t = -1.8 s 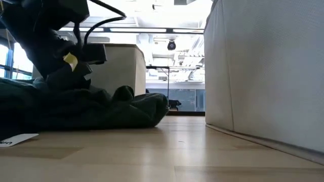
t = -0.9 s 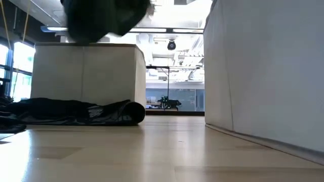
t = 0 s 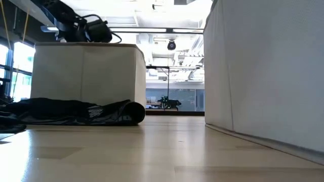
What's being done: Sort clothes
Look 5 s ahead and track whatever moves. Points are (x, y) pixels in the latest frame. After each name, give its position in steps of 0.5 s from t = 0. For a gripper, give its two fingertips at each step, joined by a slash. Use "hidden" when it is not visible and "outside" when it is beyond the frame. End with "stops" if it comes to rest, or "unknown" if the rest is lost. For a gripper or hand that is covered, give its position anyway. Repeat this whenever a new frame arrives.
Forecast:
black shirt with white print: (75, 112) (75, 112) (75, 112) (70, 113) (70, 113) (70, 113) (66, 108) (61, 103) hidden hidden hidden
robot's left gripper: (101, 97)/(101, 97) (109, 48)/(115, 42) (103, 89)/(109, 89) (111, 72)/(116, 70) (103, 19)/(106, 11) (49, 59)/(51, 55) (21, 108)/(36, 108) (24, 117)/(25, 117) outside outside (105, 85)/(106, 85)

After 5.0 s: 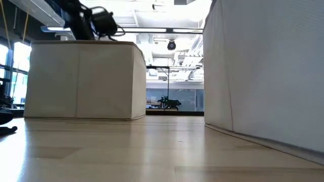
plain black garment: (5, 122) (5, 122) (5, 122) (5, 122) (5, 122) (5, 122) (5, 122) (6, 122) (8, 117) (71, 61) (97, 26)
robot's left gripper: (105, 85)/(106, 85) (109, 60)/(116, 55) (119, 68)/(125, 66) (119, 76)/(123, 74) outside outside outside outside outside (68, 21)/(69, 21) outside

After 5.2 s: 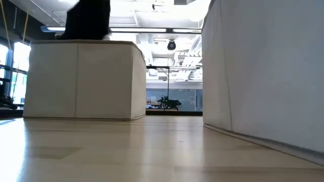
beige fabric bin: (86, 80) (86, 80) (86, 80) (86, 80) (86, 80) (86, 80) (86, 80) (86, 80) (86, 80) (86, 80) (94, 80)
beige fabric bin: (268, 73) (268, 73) (268, 73) (268, 73) (266, 74) (266, 74) (265, 68) (237, 75) (215, 82) (210, 83) (210, 83)
robot's left gripper: (89, 1)/(89, 1) (97, 61)/(97, 61) (100, 86)/(100, 86) (98, 48)/(104, 46) (100, 13)/(106, 8) (104, 14)/(109, 12) (102, 16)/(107, 16) (99, 15)/(104, 17) (100, 15)/(106, 15) (106, 27)/(112, 29) (129, 58)/(135, 60)
robot's right gripper: (214, 64)/(213, 68) (215, 64)/(214, 68) (217, 66)/(216, 70) (211, 23)/(209, 33) outside outside (304, 32)/(302, 32) (220, 62)/(220, 62) (194, 74)/(194, 74) (197, 55)/(193, 55) (219, 18)/(216, 21)

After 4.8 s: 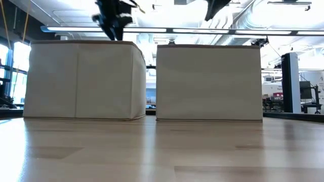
beige fabric bin: (86, 80) (106, 81) (114, 81) (114, 81) (114, 81) (114, 81) (114, 81) (114, 81) (114, 82) (110, 81) (108, 81)
beige fabric bin: (209, 83) (212, 83) (225, 82) stops
robot's left gripper: (114, 41)/(120, 44) (152, 73)/(158, 75) (155, 39)/(160, 39) outside outside outside (92, 14)/(91, 13) (85, 45)/(85, 45) (94, 38)/(94, 38) (88, 53)/(88, 53) (75, 42)/(75, 42)
robot's right gripper: (208, 26)/(205, 28) (229, 18)/(226, 22) (237, 20)/(234, 25) outside outside/(278, 8) (274, 20)/(262, 33) (271, 40)/(271, 40) (273, 41)/(273, 41) (270, 42)/(270, 42) stops

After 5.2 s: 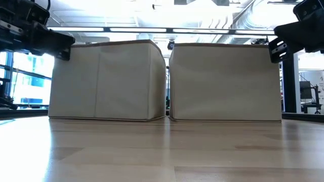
robot's left gripper: (74, 40)/(74, 40) (74, 40)/(74, 40) (76, 45)/(76, 45) (76, 45)/(76, 45) (75, 41)/(75, 41) (72, 28)/(72, 28) stops
robot's right gripper: (271, 42)/(271, 42) (280, 42)/(280, 42) (261, 57)/(261, 57) (256, 66)/(256, 66) (257, 64)/(257, 64) (259, 46)/(259, 46) stops

